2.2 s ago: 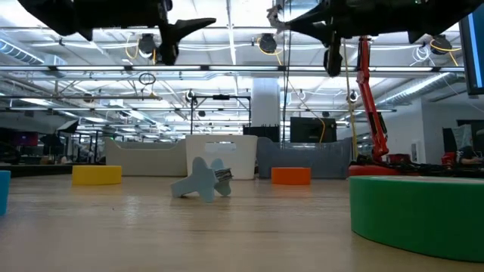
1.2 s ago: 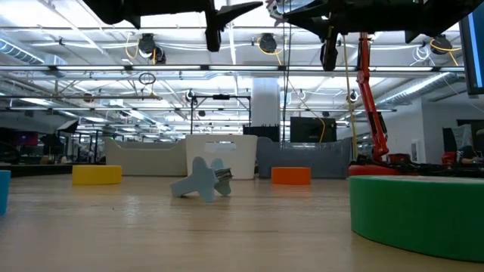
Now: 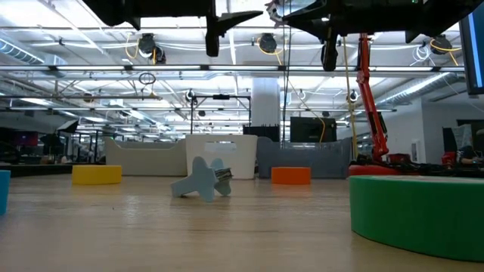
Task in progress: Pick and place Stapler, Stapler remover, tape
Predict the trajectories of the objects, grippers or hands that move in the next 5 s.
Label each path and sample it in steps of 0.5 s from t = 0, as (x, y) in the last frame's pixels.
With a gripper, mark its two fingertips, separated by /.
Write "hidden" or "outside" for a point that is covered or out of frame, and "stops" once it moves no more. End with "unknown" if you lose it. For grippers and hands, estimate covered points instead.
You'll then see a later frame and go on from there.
grey staple remover: (275, 12) (276, 12) (276, 12) (276, 12) (276, 13) (277, 13) (277, 13) (274, 15) (253, 48) (219, 101) hidden
robot's left gripper: (262, 11)/outside (269, 7)/outside (269, 7)/outside (269, 2)/outside (269, 3)/outside (269, 1)/(269, 0) (269, 5)/(269, 5) (266, 4)/(266, 4) (248, 41)/(248, 41) (218, 95)/(218, 95) (224, 112)/(224, 112)
robot's right gripper: (282, 21)/(282, 21) (282, 20)/(282, 20) (282, 20)/(282, 20) (282, 20)/(282, 20) (282, 20)/(282, 20) (282, 20)/(282, 20) (282, 14)/(282, 23) (284, 13)/(283, 27) (286, 20)/(285, 34) (288, 29)/(287, 41) (312, 43)/(310, 50)

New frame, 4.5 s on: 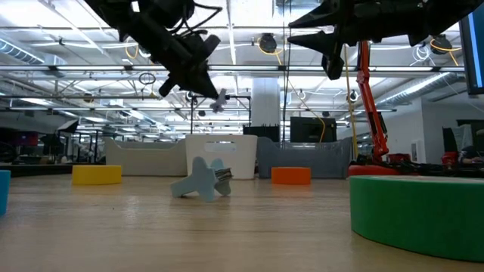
robot's left gripper: (218, 95)/(218, 95) (224, 112)/(224, 112) (221, 145)/(221, 145) (219, 151)/(219, 151) (219, 151)/(219, 151) (217, 150)/(221, 150) (232, 95)/(236, 91) (238, 91)/(242, 85) (224, 135)/(224, 130) (216, 140)/(212, 138) (212, 187)/(206, 190)
robot's right gripper: (288, 29)/(287, 41) (312, 43)/(310, 50) (341, 60)/(339, 67) (348, 51)/(345, 58) (350, 51)/(347, 57) (350, 51)/(347, 57) (357, 43)/(354, 50) (366, 45)/(362, 52) (377, 62)/(371, 71) stops

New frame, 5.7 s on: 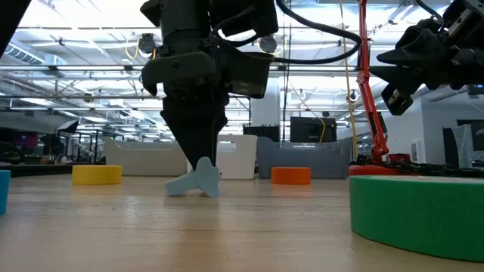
light blue staple remover: (196, 179) (196, 179) (197, 179) (200, 179) (203, 179) (213, 164) (234, 125) (256, 86) (240, 114) (225, 142) hidden
robot's left gripper: (208, 178)/(205, 179) (207, 161)/(203, 161) (196, 171)/(193, 172) (204, 171)/(202, 171) (208, 169)/(208, 169) (214, 148)/(214, 148) (249, 82)/(249, 82) (249, 80)/(249, 80) (221, 103)/(221, 103) (226, 131)/(226, 131) (225, 143)/(225, 143)
robot's right gripper: (377, 64)/(371, 74) (377, 64)/(371, 74) (378, 65)/(371, 74) (378, 65)/(371, 74) (378, 65)/(371, 75) (377, 65)/(371, 74) (376, 62)/(371, 73) (371, 58)/(366, 68) (366, 61)/(362, 71) stops

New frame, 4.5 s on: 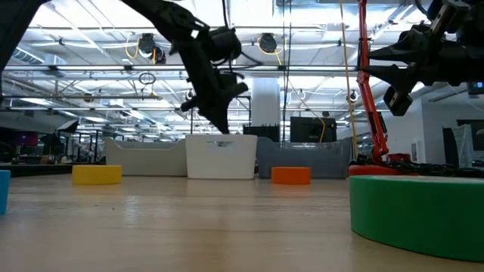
robot's left gripper: (226, 131)/(226, 131) (225, 143)/(225, 143) (224, 156)/(225, 156) (225, 155)/(228, 154) (225, 124)/(235, 122) (178, 92)/(188, 89) (102, 120)/(113, 122) (70, 156)/(81, 158) (78, 161)/(89, 163) (85, 162)/(97, 162) (89, 168)/(101, 168)

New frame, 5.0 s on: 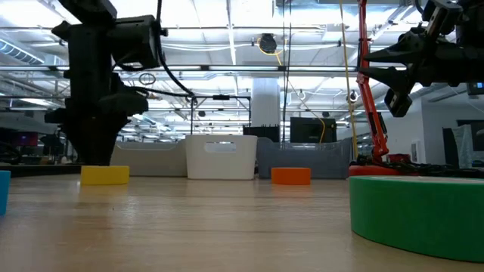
yellow tape roll: (105, 175) (93, 172) (178, 91) (216, 24) (216, 2) (219, 2) (220, 3) (220, 3) (219, 2) (220, 4) (225, 10)
robot's left gripper: (89, 168)/(101, 168) (86, 179)/(88, 179) (176, 111)/(179, 107) (220, 43)/(221, 38) (224, 15)/(224, 10) (225, 18)/(226, 13) (226, 20)/(227, 15) (226, 19)/(227, 14) (226, 19)/(227, 14) (226, 22)/(227, 14) (221, 46)/(224, 15)
robot's right gripper: (362, 64)/(359, 74) (362, 63)/(359, 72) (363, 26)/(358, 37) outside/(323, 10) outside/(274, 12) outside/(249, 7) outside/(233, 7) outside/(226, 5) outside/(226, 1) outside/(226, 1) (227, 8)/(227, 10)

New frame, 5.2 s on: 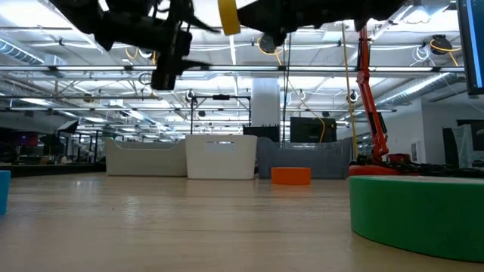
yellow tape roll: (228, 14) (272, 66) (303, 126) (312, 150) (314, 159) (316, 167) (317, 171) stops
robot's left gripper: (213, 65)/(219, 34) (181, 117)/(196, 97) (182, 117)/(197, 96) (183, 116)/(199, 96) (184, 115)/(199, 96) (185, 115)/(199, 96) (185, 115)/(200, 95) (186, 113)/(199, 94) (180, 98)/(187, 78) (155, 55)/(154, 32) (138, 58)/(131, 33)
robot's right gripper: (233, 17)/(233, 19) (275, 65)/(276, 66) (304, 119)/(304, 118) (311, 145)/(312, 144) (311, 154)/(311, 153) (314, 160)/(314, 160) (317, 160)/(315, 158) (300, 100)/(299, 100) (300, 79)/(293, 81) (298, 117)/(287, 118) (303, 145)/(291, 144)

